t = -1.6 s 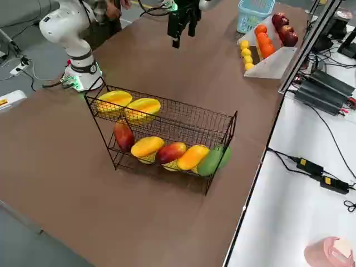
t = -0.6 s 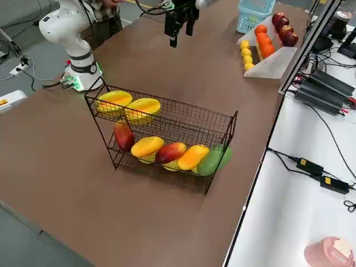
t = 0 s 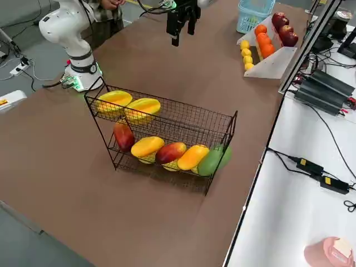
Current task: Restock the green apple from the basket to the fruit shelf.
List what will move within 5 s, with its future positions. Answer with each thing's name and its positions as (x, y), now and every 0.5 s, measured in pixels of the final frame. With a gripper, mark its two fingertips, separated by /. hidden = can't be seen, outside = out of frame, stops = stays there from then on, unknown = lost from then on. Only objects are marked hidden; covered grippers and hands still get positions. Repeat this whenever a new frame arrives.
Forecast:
robot's left gripper: outside outside (258, 6)/(259, 2) (257, 12)/(258, 7) (254, 16)/(255, 11) (251, 18)/(253, 13) (251, 20)/(252, 15) (251, 21)/(253, 16) (252, 21)/(254, 17) (254, 21)/(255, 16) (259, 12)/(260, 8)

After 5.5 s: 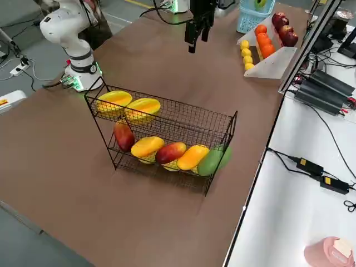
green apple: (260, 1) hidden hidden hidden hidden (234, 5) (230, 11) (225, 17) (222, 22) (219, 27) (217, 26)
robot's left gripper: outside outside outside outside outside outside/(227, 5) (232, 1)/(225, 8) (227, 8)/(220, 15) (225, 14)/(219, 21) (222, 19)/(216, 25) (217, 23)/(212, 28)
robot's right gripper: (193, 52)/(205, 41) (208, 52)/(214, 37) (222, 54)/(217, 36) (231, 61)/(217, 45) (242, 48)/(225, 37) (239, 36)/(222, 29) (235, 29)/(217, 24) (232, 32)/(214, 27) (227, 32)/(210, 26) (224, 34)/(207, 28) (223, 30)/(208, 25)

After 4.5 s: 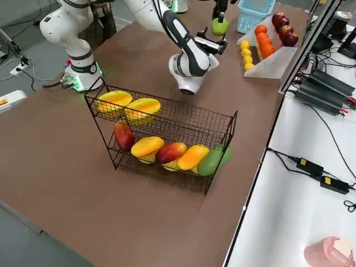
green apple: (219, 27) (217, 26) (215, 26) (214, 26) hidden hidden (221, 55) (214, 58) (205, 61) (196, 56) (186, 52)
robot's left gripper: (222, 19)/(216, 25) (217, 23)/(212, 28) (221, 19)/(214, 25) (229, 8)/(223, 11) outside outside outside outside outside outside outside
robot's right gripper: (224, 34)/(207, 28) (223, 30)/(208, 25) (222, 27)/(207, 22) (222, 28)/(207, 22) (233, 30)/(218, 22) (236, 41)/(221, 31) (231, 59)/(216, 48) (223, 70)/(210, 58) (208, 72)/(202, 57) (195, 65)/(192, 51) (187, 60)/(182, 45)

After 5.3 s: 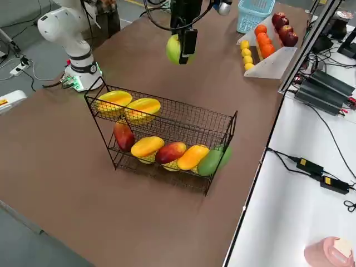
green apple: (180, 49) (181, 67) (182, 84) (183, 96) (183, 104) (182, 111) (180, 116) stops
robot's right gripper: (182, 65)/(175, 50) (177, 92)/(168, 76) (188, 96)/(175, 82) (189, 114)/(176, 99) (190, 118)/(177, 102) (190, 121)/(177, 104) (189, 120)/(175, 102) (186, 117)/(175, 99) (189, 106)/(181, 87) (211, 80)/(207, 63) (204, 71)/(214, 56)

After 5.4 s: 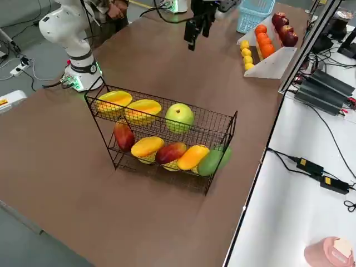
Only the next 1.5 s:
robot's right gripper: (191, 48)/(205, 36) (171, 28)/(186, 16) (169, 38)/(182, 27) (177, 50)/(189, 39)

